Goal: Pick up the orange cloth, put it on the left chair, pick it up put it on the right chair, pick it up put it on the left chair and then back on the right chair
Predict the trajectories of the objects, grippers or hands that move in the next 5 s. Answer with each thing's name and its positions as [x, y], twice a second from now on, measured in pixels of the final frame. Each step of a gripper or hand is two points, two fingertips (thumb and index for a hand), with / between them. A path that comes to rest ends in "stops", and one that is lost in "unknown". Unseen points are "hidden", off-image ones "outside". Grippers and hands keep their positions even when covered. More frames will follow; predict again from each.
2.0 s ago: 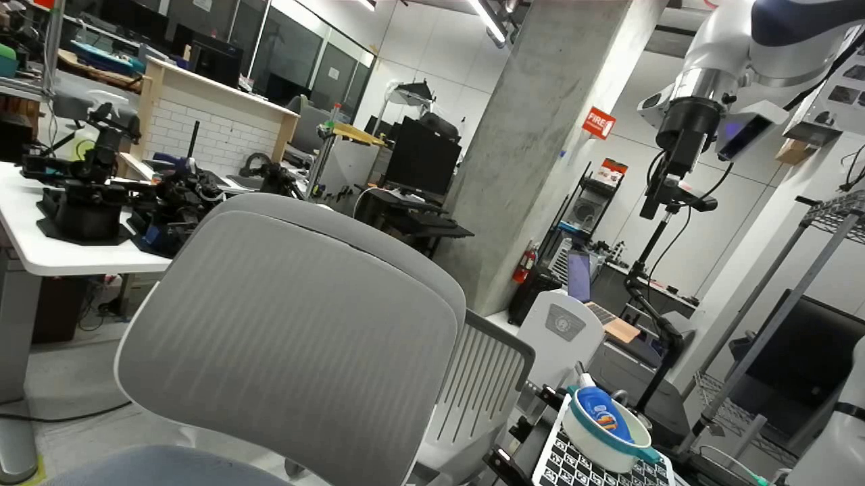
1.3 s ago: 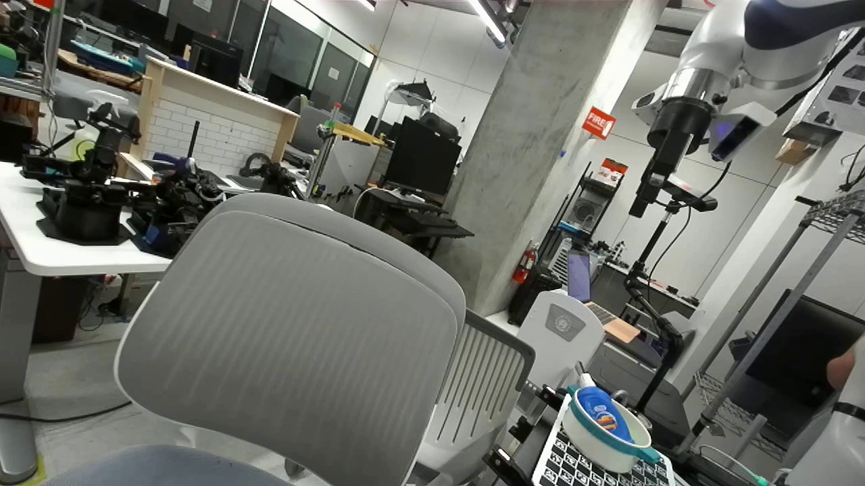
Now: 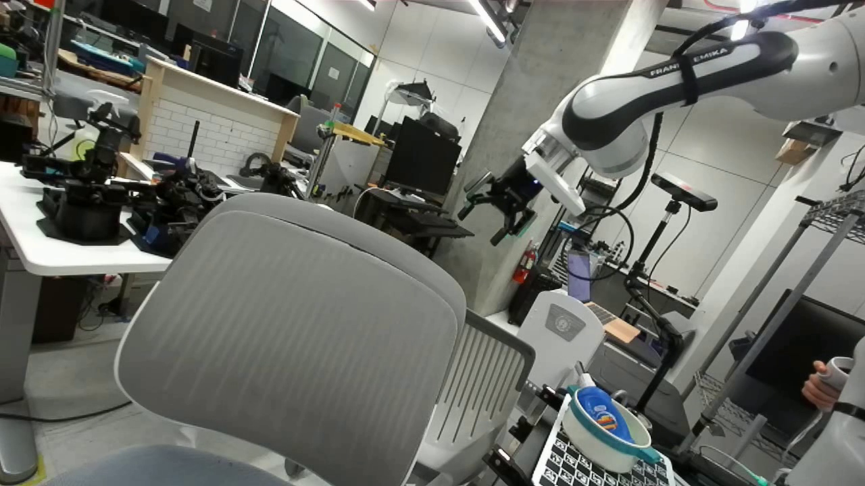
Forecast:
orange cloth: hidden hidden hidden hidden hidden [408, 231] [406, 194] [401, 125] [385, 160] [380, 188] [381, 204]
white VR controller: [838, 375] [828, 383] [818, 391] [815, 392] [822, 376] [843, 348] hidden hidden hidden hidden hidden
human hand: [818, 363]/[835, 390] [805, 371]/[827, 399] [792, 379]/[819, 408] [787, 380]/[818, 410] [791, 363]/[822, 392] [818, 334]/[842, 361] outside outside [841, 364]/[846, 382] [838, 362]/[846, 381] [835, 360]/[846, 380]
gripper: [491, 242]/[460, 220] [470, 264]/[438, 243] [450, 273]/[417, 252] [433, 287]/[403, 270] [417, 273]/[406, 267] [422, 236]/[419, 233] [445, 140]/[442, 137] [443, 59]/[440, 54] [415, 96]/[412, 92] [403, 150]/[399, 147] [396, 160]/[392, 156]

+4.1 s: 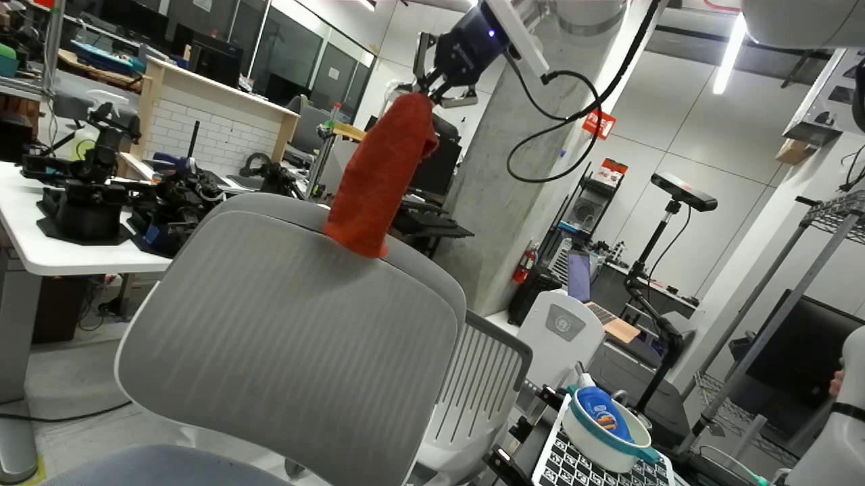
orange cloth: [380, 177] [381, 192] [382, 208] [380, 228] [349, 291] [351, 290] [351, 290] [351, 289] [347, 284] [350, 271] [391, 205]
grey mesh office chair: [277, 354] [277, 354] [277, 354] [277, 354] [277, 354] [277, 354] [277, 354] [275, 353] [265, 349] [258, 347] [258, 347]
white VR controller: hidden hidden hidden hidden hidden hidden hidden [839, 391] [836, 382] [835, 365] [839, 329]
human hand: [841, 364]/[846, 382] [837, 362]/[846, 381] [834, 359]/[846, 380] [832, 356]/[846, 379] [838, 360]/[846, 382] [836, 372]/[844, 391] [822, 382]/[838, 405] [810, 385]/[832, 410] [806, 375]/[832, 402] [805, 353]/[835, 383] [812, 315]/[840, 345]
gripper: [411, 115]/[407, 111] [400, 154]/[396, 151] [398, 161]/[394, 157] [413, 166]/[409, 163] [422, 182]/[401, 167] [429, 188]/[390, 160] [420, 214]/[379, 190] [409, 234]/[368, 213] [387, 235]/[367, 226] [379, 218]/[375, 216] [417, 163]/[413, 161]

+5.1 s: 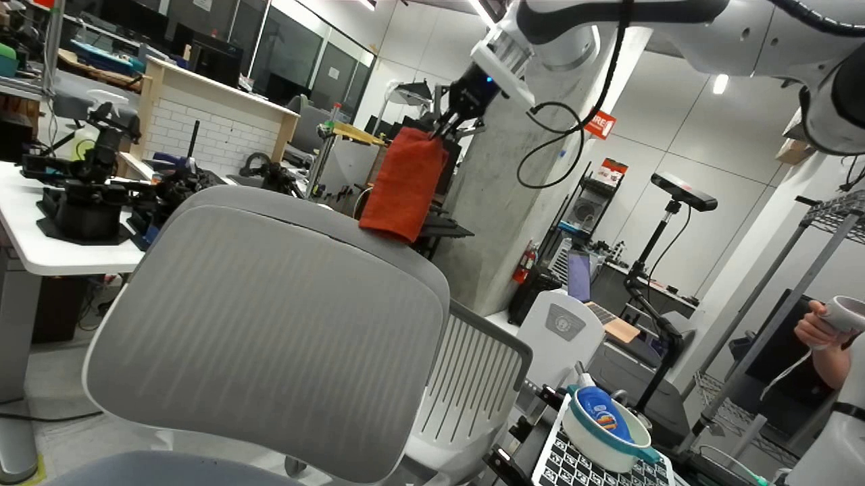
orange cloth: [404, 185] [443, 170] [411, 196] [401, 216] [432, 239] [460, 262] [461, 270] [445, 269] [436, 269] hidden hidden
white VR controller: [841, 320] [836, 336] [843, 357] hidden hidden hidden hidden hidden [847, 373] [847, 372] [841, 379]
human hand: [814, 305]/[841, 335] [804, 320]/[828, 351] [815, 344]/[836, 371] outside outside [840, 362]/[846, 378] [842, 359]/[846, 379] [837, 362]/[845, 384] [830, 358]/[840, 385] [828, 357]/[838, 385] [817, 367]/[833, 396]
gripper: [435, 145]/[432, 142] [468, 129]/[465, 126] [438, 154]/[435, 152] [413, 175]/[409, 173] [455, 186]/[452, 184] [483, 214]/[479, 212] [484, 222]/[480, 220] [465, 219]/[462, 218] [458, 219]/[454, 218] [464, 227]/[449, 220] [476, 231]/[442, 216]

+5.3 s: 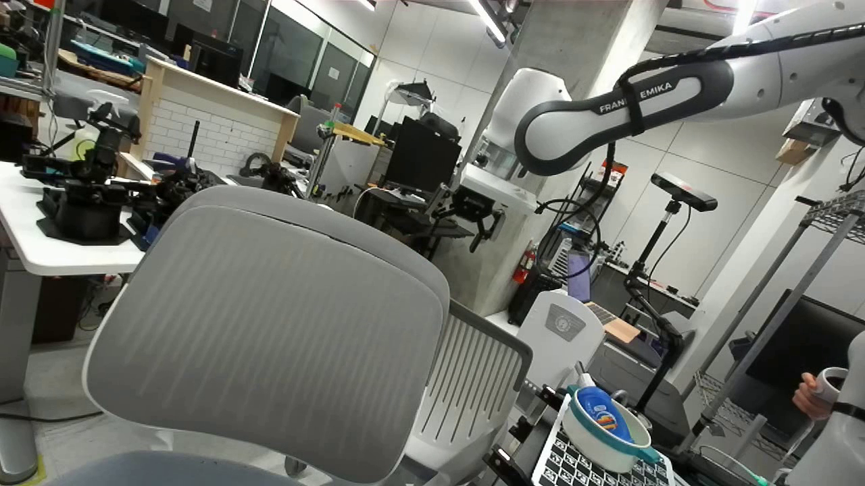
orange cloth: hidden hidden hidden hidden [409, 262] [404, 183] [397, 138] [386, 166] [371, 203] [356, 232] [340, 261]
human hand: [807, 377]/[828, 406] [801, 385]/[823, 415] [813, 375]/[831, 402] [826, 363]/[839, 386] [839, 351]/[847, 371] [838, 361]/[846, 378] [838, 368]/[844, 383] [836, 372]/[842, 389] stops
gripper: [469, 249]/[432, 234] [451, 272]/[414, 258] [436, 287]/[405, 277] [424, 276]/[412, 272] [423, 222]/[417, 219] [431, 134]/[425, 128] [422, 84]/[416, 77] [406, 122]/[399, 116] [396, 158]/[389, 153] [407, 175]/[384, 160] [422, 172]/[384, 146]

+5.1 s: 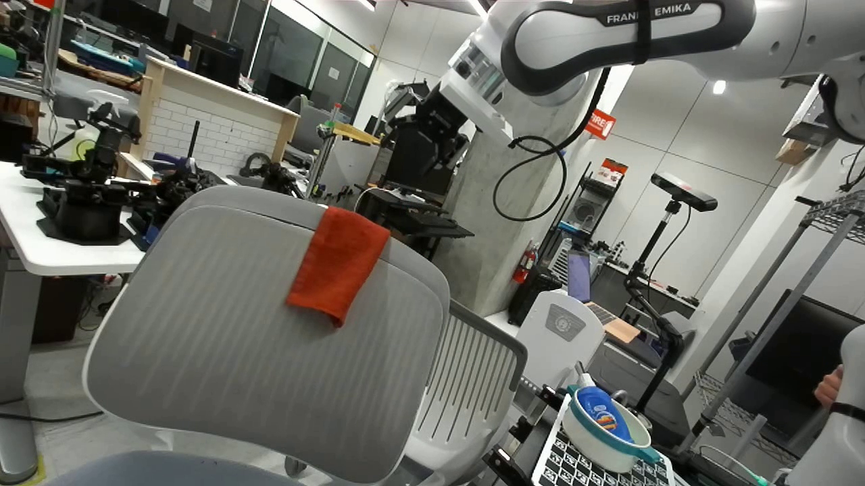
orange cloth: [338, 265] [338, 265] [338, 265] [340, 267] [338, 245] [354, 197] [387, 167] [409, 181] [420, 205] [436, 217] [450, 228]
white VR controller: hidden hidden [838, 400] [839, 396] hidden hidden [853, 343] [851, 350] hidden hidden hidden
human hand: [837, 371]/[839, 393] [825, 383]/[835, 406] [814, 394]/[830, 420] [812, 392]/[830, 416] [827, 367]/[839, 391] [837, 339]/[844, 366] [832, 330]/[846, 360] [826, 338]/[845, 370] [835, 344]/[846, 372] [843, 346]/[847, 368] [839, 353]/[846, 374]
gripper: [421, 172]/[384, 147] [409, 191]/[370, 167] [392, 221]/[351, 202] [374, 235]/[339, 220] [357, 212]/[346, 207] [372, 156]/[366, 151] [415, 119]/[409, 114] [432, 136]/[427, 132] [435, 168]/[429, 164] [455, 179]/[449, 176] [473, 180]/[467, 177]

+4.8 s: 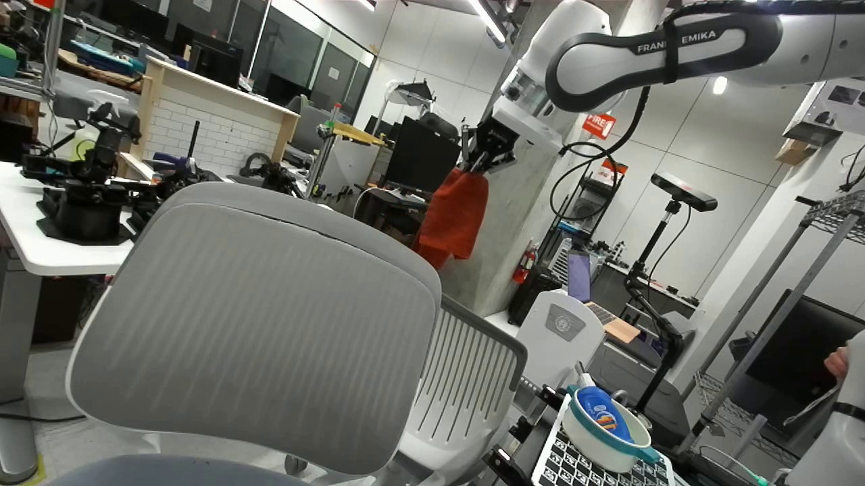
orange cloth: [450, 221] [449, 237] [448, 253] [443, 264] [436, 271] [432, 275] [427, 280] [422, 286] stops
white VR controller: hidden hidden [849, 377] [843, 377] [836, 380] [834, 389] [830, 399] [825, 405] [833, 398] [838, 394] hidden
human hand: [842, 350]/[847, 370] [835, 357]/[843, 379] [827, 364]/[838, 388] [817, 367]/[831, 393] [807, 369]/[824, 398] [806, 378]/[822, 406] [800, 387]/[817, 414] [796, 392]/[809, 419] [807, 386]/[820, 413] [815, 382]/[827, 407] [820, 381]/[830, 404]
gripper: [468, 180]/[462, 177] [472, 191]/[467, 188] [461, 212]/[456, 209] [448, 224]/[442, 222] [442, 229]/[437, 227] [434, 234]/[429, 232] [421, 242]/[415, 240] [407, 255]/[401, 254] [398, 271]/[391, 270] [405, 259]/[398, 258] [426, 255]/[420, 253]

